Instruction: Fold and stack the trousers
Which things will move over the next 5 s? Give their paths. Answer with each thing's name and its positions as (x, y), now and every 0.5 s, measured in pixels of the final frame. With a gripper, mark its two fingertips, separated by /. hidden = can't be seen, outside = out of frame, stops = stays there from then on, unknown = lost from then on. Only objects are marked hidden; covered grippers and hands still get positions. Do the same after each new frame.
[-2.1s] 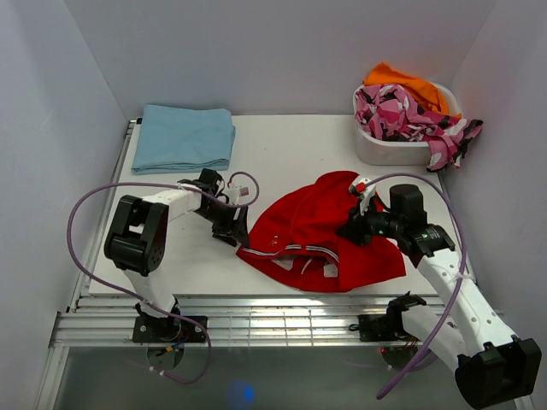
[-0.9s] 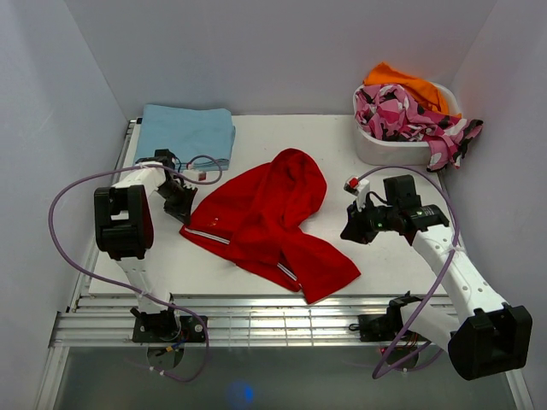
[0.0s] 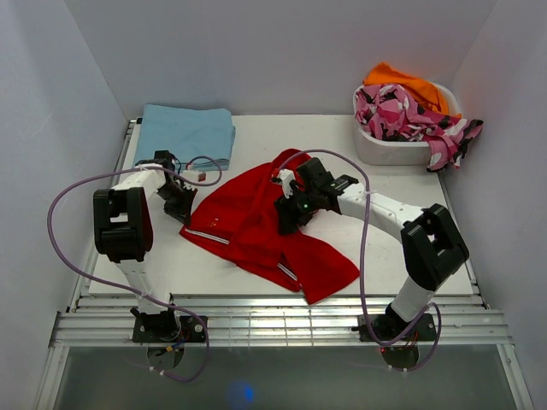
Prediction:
red trousers: (267, 227) (276, 218) (268, 220) (261, 231) (261, 231) (255, 228) (248, 224) (242, 220) stops
robot's left gripper: (189, 225)/(189, 225) (184, 225)/(184, 225) (157, 209)/(157, 209) (158, 178)/(172, 188) (217, 244)/(226, 256) (195, 249)/(197, 254) (156, 241)/(156, 247) (155, 213)/(157, 226) (166, 206)/(172, 217) (173, 208)/(177, 213) (266, 194)/(268, 210)
robot's right gripper: (278, 233)/(287, 224) (322, 204)/(322, 203) (414, 213)/(414, 213) (409, 220)/(429, 209) (338, 262)/(347, 244) (361, 229)/(361, 229) (408, 174)/(408, 174) (415, 179)/(433, 170) (392, 238)/(412, 227) (413, 210)/(413, 210) (417, 146)/(437, 138)

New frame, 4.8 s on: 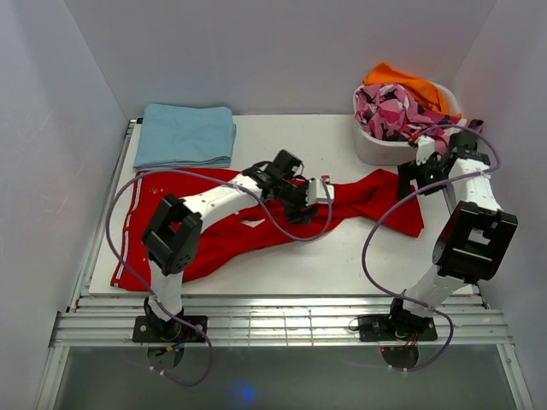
red trousers: (242, 220) (242, 217) (248, 224) (248, 231) (245, 232) (245, 230) (242, 223) (239, 221) (239, 223) (243, 224) (259, 227)
robot's left gripper: (310, 207)/(309, 224) (336, 223)/(335, 232) (303, 262)/(303, 262) (313, 231)/(313, 241) (336, 268)/(329, 281) (332, 284)/(332, 284) (350, 179)/(350, 179) (323, 205)/(326, 207) (321, 209)/(326, 213) (317, 208)/(322, 211) (197, 154)/(206, 160)
robot's right gripper: (397, 196)/(417, 189) (401, 208)/(401, 208) (417, 152)/(417, 152) (411, 201)/(431, 193) (409, 230)/(425, 219) (390, 243)/(395, 241) (390, 238)/(399, 238) (394, 233)/(409, 229) (367, 242)/(378, 221) (363, 231)/(363, 231) (399, 217)/(399, 217)

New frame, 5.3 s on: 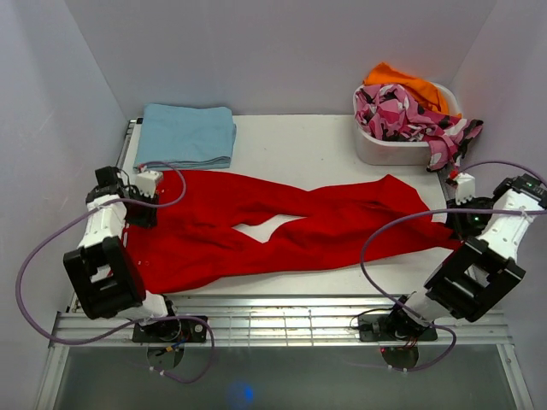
red trousers: (268, 229) (266, 237) (262, 240) (259, 241) (259, 241) (259, 241) (261, 242) (264, 244) (267, 244) (270, 242) (273, 241)
robot's left gripper: (149, 221)/(157, 223) (141, 233)/(147, 234) (137, 233)/(143, 234) (130, 235)/(138, 236) (131, 238)/(139, 239) (132, 241)/(137, 242) stops
robot's right gripper: (441, 235)/(441, 235) (461, 274)/(461, 274) (441, 279)/(455, 279) (412, 229)/(434, 214) (389, 225)/(408, 207) (421, 203)/(421, 203) (450, 218)/(450, 218) (448, 219)/(468, 211) (431, 247)/(444, 228) (436, 229)/(436, 229) (456, 222)/(456, 222)

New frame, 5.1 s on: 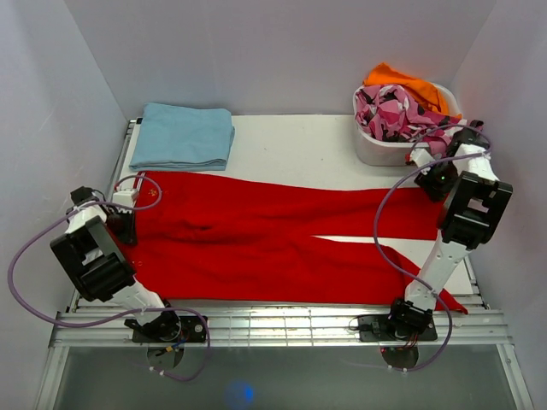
robot's left gripper: (133, 241)/(137, 242) (130, 217)/(140, 219) (138, 225)/(147, 227) (145, 236)/(153, 238) (155, 260)/(158, 260) (154, 260)/(156, 260) (145, 260)/(148, 260) (128, 201)/(134, 202) (154, 206)/(156, 206) (137, 203)/(145, 205) (137, 175)/(144, 181)
robot's right gripper: (432, 201)/(438, 191) (433, 227)/(446, 206) (413, 280)/(426, 263) (399, 270)/(417, 253) (409, 274)/(428, 255) (448, 242)/(469, 222) (436, 232)/(451, 218) (407, 251)/(412, 246) (401, 226)/(405, 222) (393, 194)/(402, 184) (386, 209)/(389, 203)

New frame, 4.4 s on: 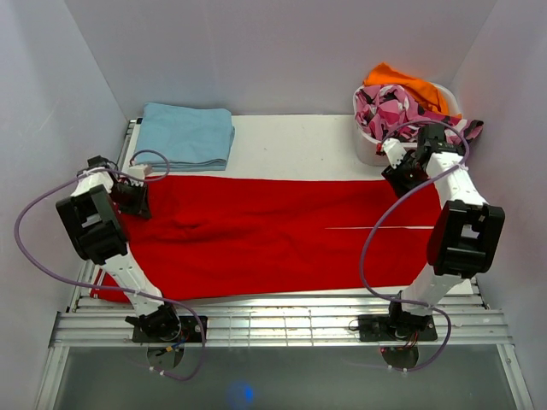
red trousers: (273, 236) (273, 236) (274, 239) (275, 245) (275, 250) (275, 250) (275, 250) (275, 252) (276, 249) (276, 246) (274, 241)
robot's left gripper: (147, 216)/(151, 217) (130, 169)/(138, 176) (146, 179)/(152, 187) (152, 191)/(154, 197) (151, 187)/(153, 198) (143, 186)/(146, 197) (148, 194)/(149, 199) (147, 181)/(152, 199) (152, 182)/(156, 198) (152, 187)/(152, 187) (138, 164)/(138, 164)
robot's right gripper: (397, 196)/(406, 186) (385, 207)/(390, 201) (388, 218)/(390, 212) (391, 208)/(396, 193) (400, 212)/(404, 196) (403, 210)/(403, 208) (404, 209)/(404, 209) (404, 209)/(404, 209) (404, 209)/(404, 209) (409, 198)/(409, 198) (429, 174)/(429, 174)

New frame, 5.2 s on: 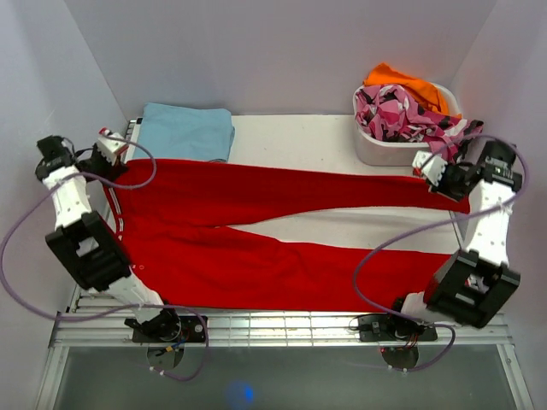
red trousers: (272, 238) (277, 268) (274, 253) (271, 234) (270, 237) (275, 238) stops
robot's left gripper: (126, 167)/(126, 167) (140, 268)/(140, 268) (139, 261)/(139, 261) (133, 207)/(133, 207) (124, 223)/(124, 223) (118, 230)/(133, 241) (118, 219)/(135, 235) (133, 242)/(148, 243) (126, 244)/(144, 237) (126, 247)/(142, 236) (135, 246)/(140, 240)
robot's right gripper: (438, 185)/(438, 185) (428, 279)/(428, 279) (426, 261)/(426, 261) (418, 233)/(418, 233) (420, 251)/(420, 251) (434, 254)/(442, 231) (425, 241)/(430, 212) (362, 233)/(364, 215) (268, 250)/(267, 236) (238, 257)/(238, 250) (240, 248)/(240, 248)

